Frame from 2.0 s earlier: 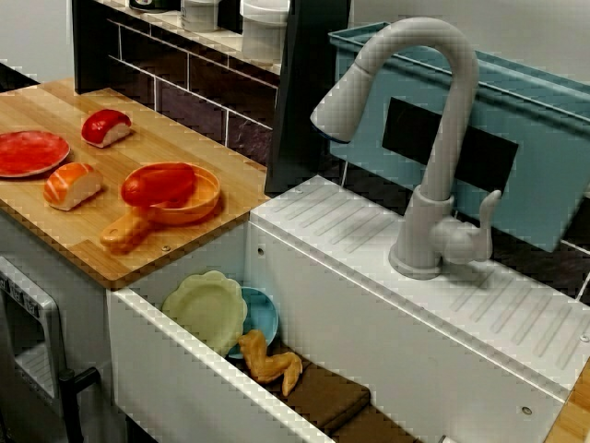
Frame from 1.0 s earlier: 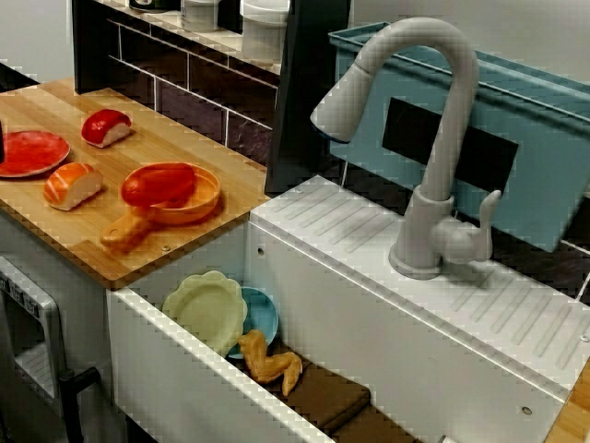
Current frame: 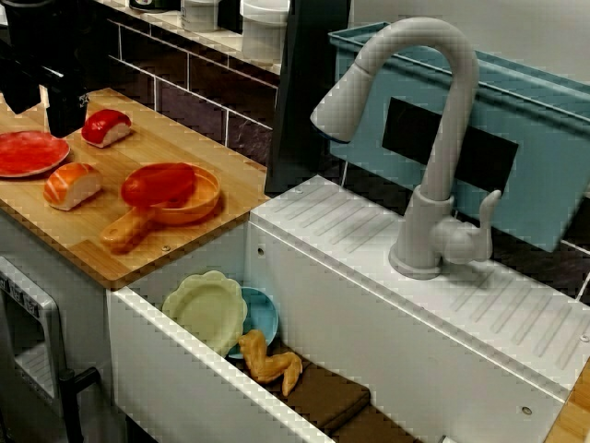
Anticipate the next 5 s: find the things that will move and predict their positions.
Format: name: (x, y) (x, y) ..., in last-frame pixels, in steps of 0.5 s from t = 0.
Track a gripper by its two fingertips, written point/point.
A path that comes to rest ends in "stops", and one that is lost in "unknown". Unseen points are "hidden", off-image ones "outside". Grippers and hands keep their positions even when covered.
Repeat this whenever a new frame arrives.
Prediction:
orange salmon sushi: (73, 186) (73, 186) (73, 186) (73, 185) (71, 185) (69, 184) (63, 181) (49, 170) (29, 152) (14, 126) (8, 126)
black robot gripper: (20, 111)/(63, 136) (31, 134)/(72, 159) (45, 169)/(87, 191) (38, 164)/(79, 186) (33, 166)/(75, 186) (30, 168)/(71, 187) (33, 173)/(68, 188) (22, 163)/(55, 175) (2, 144)/(35, 154) (0, 121)/(18, 133) (0, 123)/(16, 135)

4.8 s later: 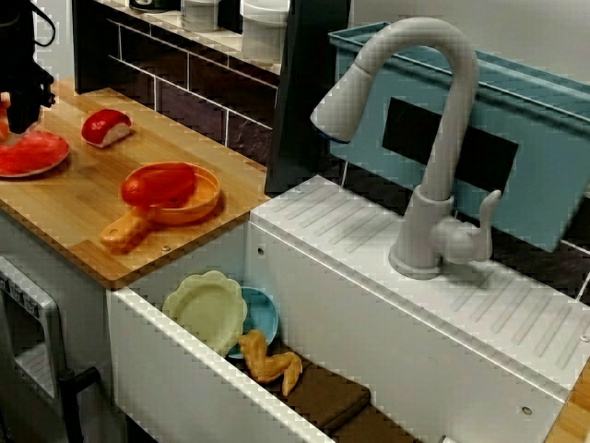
orange salmon sushi: (13, 123) (4, 130) (6, 139) (7, 147) stops
red sausage: (159, 185) (159, 185) (159, 185) (159, 185) (159, 185) (159, 185) (159, 185) (159, 185) (159, 185) (175, 188) (191, 190)
orange frying pan: (165, 202) (165, 202) (165, 202) (165, 202) (165, 202) (165, 202) (165, 202) (165, 202) (165, 202) (178, 203) (190, 204)
black robot gripper: (0, 120)/(18, 132) (0, 125)/(17, 138) (0, 121)/(30, 137) (9, 112)/(52, 131) (44, 112)/(88, 134) (79, 121)/(118, 147) (89, 130)/(115, 148) (92, 139)/(104, 146) (94, 170)/(103, 174) (105, 203)/(114, 208) (106, 195)/(115, 199)

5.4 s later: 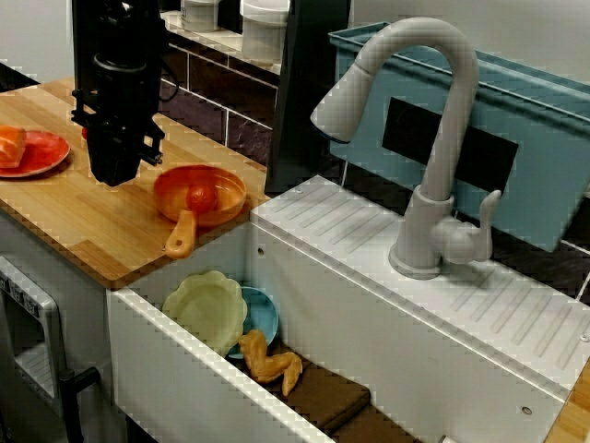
red sausage: (201, 190) (201, 190) (201, 190) (201, 190) (201, 190) (201, 190) (198, 190) (192, 189) (172, 178) (137, 150) (101, 123)
black robot gripper: (102, 180)/(113, 185) (90, 149)/(132, 165) (118, 153)/(169, 165) (146, 157)/(206, 164) (165, 180)/(225, 186) (169, 185)/(229, 191) (167, 188)/(223, 194) (168, 195)/(212, 201) (150, 184)/(190, 190) (115, 155)/(155, 162) (80, 126)/(120, 135)

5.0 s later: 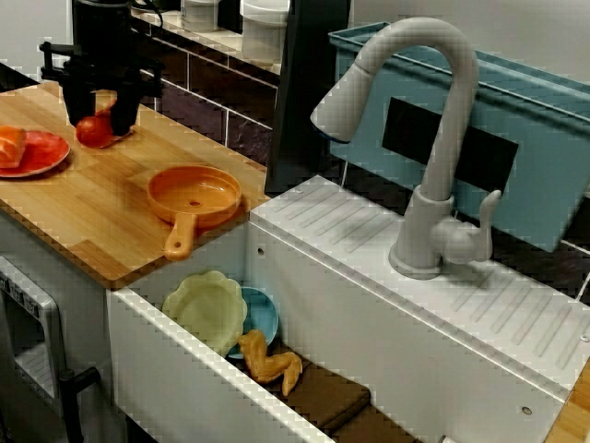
red sausage: (101, 123) (102, 119) (100, 125) (94, 144) (92, 155) (91, 165) (89, 174) stops
black robot gripper: (80, 126)/(120, 135) (80, 120)/(118, 130) (77, 124)/(112, 135) (68, 144)/(100, 155) (64, 157)/(99, 170) (60, 169)/(101, 183) (57, 181)/(102, 197) (47, 145)/(93, 158) (40, 112)/(86, 124) (45, 107)/(88, 120) (57, 108)/(97, 119)

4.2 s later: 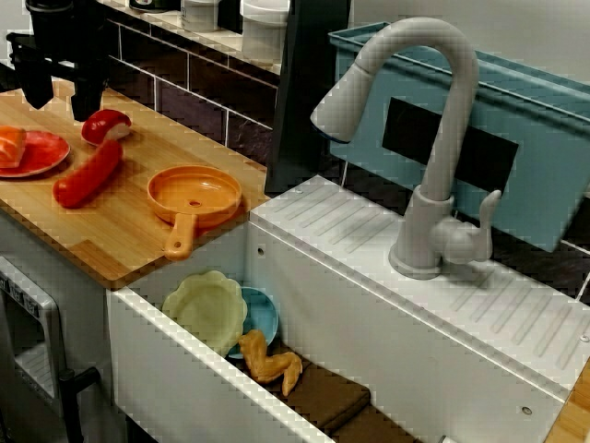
red and white sushi: (106, 128) (106, 128) (106, 128) (106, 128) (106, 128) (106, 128) (106, 128) (103, 130) (104, 122) (106, 112) (130, 133)
black robot gripper: (38, 107)/(83, 120) (50, 107)/(92, 120) (62, 108)/(100, 119) (75, 108)/(111, 119) (85, 112)/(121, 122) (84, 122)/(122, 133) (86, 126)/(119, 137) (85, 129)/(116, 140) (86, 122)/(118, 133) (88, 113)/(121, 124) (112, 134)/(145, 145)

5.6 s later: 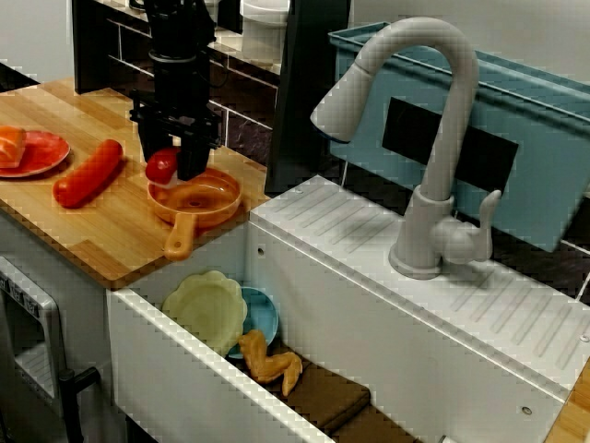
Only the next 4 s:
red and white sushi: (171, 166) (174, 180) (176, 188) stops
black robot gripper: (156, 166)/(188, 179) (128, 164)/(167, 181) (97, 156)/(143, 175) (64, 139)/(112, 157) (30, 125)/(78, 141) (30, 125)/(78, 137) (51, 141)/(98, 152) (73, 159)/(119, 171) (77, 164)/(121, 176)

